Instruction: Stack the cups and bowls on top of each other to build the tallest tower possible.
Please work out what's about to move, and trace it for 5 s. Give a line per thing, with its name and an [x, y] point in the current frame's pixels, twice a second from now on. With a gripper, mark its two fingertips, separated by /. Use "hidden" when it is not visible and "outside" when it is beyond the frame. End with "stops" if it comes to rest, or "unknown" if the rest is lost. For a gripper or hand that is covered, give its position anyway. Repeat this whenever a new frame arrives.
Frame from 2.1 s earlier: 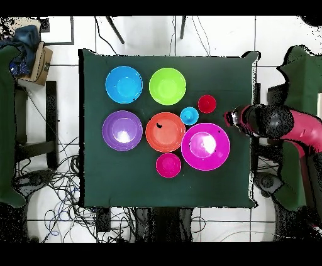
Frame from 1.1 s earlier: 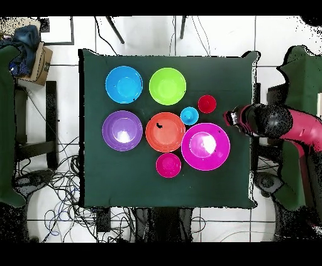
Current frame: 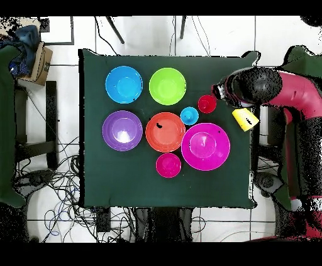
gripper: [217, 90]/[227, 87] [218, 80]/[228, 77] [225, 77]/[236, 74] [225, 75]/[236, 72] [220, 74]/[231, 72] [210, 78]/[220, 75] [204, 79]/[214, 77] [207, 78]/[217, 75] [214, 73]/[225, 70] [211, 73]/[222, 70] [208, 74]/[218, 71]

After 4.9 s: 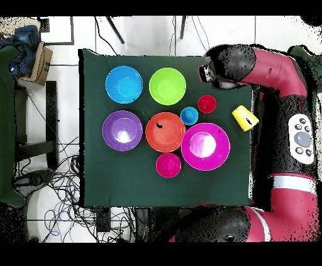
gripper: [208, 74]/[219, 71] [208, 77]/[218, 74] [209, 82]/[219, 79] [210, 86]/[220, 83] [208, 89]/[218, 86] [212, 84]/[222, 82] [217, 76]/[228, 74] [217, 76]/[228, 74] [212, 75]/[223, 73] [206, 80]/[217, 77] [204, 86]/[215, 84]

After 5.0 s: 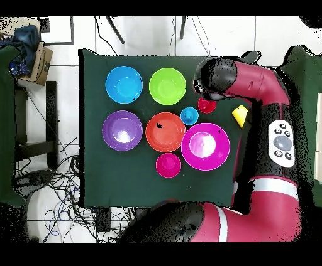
small red cup: [207, 104] [207, 104] [207, 104] [207, 104] [206, 104] [205, 104] [206, 101] [208, 98] [208, 96] [208, 94] [204, 94]
gripper: [204, 88]/[214, 86] [206, 92]/[216, 90] [207, 97]/[217, 95] [206, 104]/[216, 101] [205, 106]/[214, 103] [212, 101]/[212, 101] [217, 96]/[217, 96] [219, 94]/[219, 94] [221, 93]/[221, 93] [221, 90]/[221, 90] [215, 92]/[215, 92]

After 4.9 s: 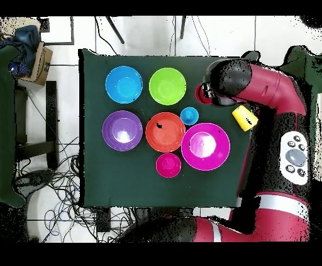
small red cup: [206, 94] [200, 95] [197, 95] [192, 87] [187, 79] [182, 73] [180, 71] [177, 72] [171, 72] stops
gripper: [219, 91]/[219, 91] [213, 92]/[213, 92] [210, 93]/[210, 93] [205, 88]/[205, 88] [198, 76]/[198, 76] [192, 71]/[192, 71] [191, 69]/[191, 69] [190, 70]/[190, 70] [182, 72]/[182, 72] [179, 69]/[179, 69] [180, 62]/[180, 62]

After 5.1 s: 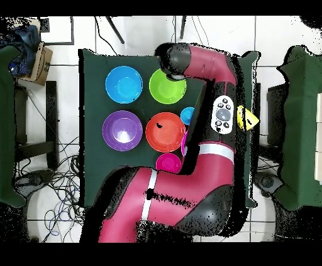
small red cup: [170, 71] [170, 73] [170, 73] [174, 73] [174, 75] [173, 77] [171, 80] [169, 83] [167, 86] [166, 87] [165, 87]
gripper: [180, 62]/[180, 62] [180, 64]/[180, 64] [181, 73]/[181, 73] [186, 72]/[186, 72] [185, 75]/[185, 75] [183, 78]/[183, 78] [180, 81]/[180, 81] [178, 84]/[178, 84] [174, 86]/[174, 86] [168, 88]/[177, 88] [168, 88]/[178, 88]

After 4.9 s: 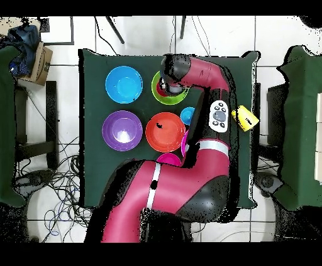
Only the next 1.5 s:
gripper: [168, 88]/[177, 88] [171, 85]/[180, 85] [179, 75]/[189, 75] [186, 73]/[198, 74]

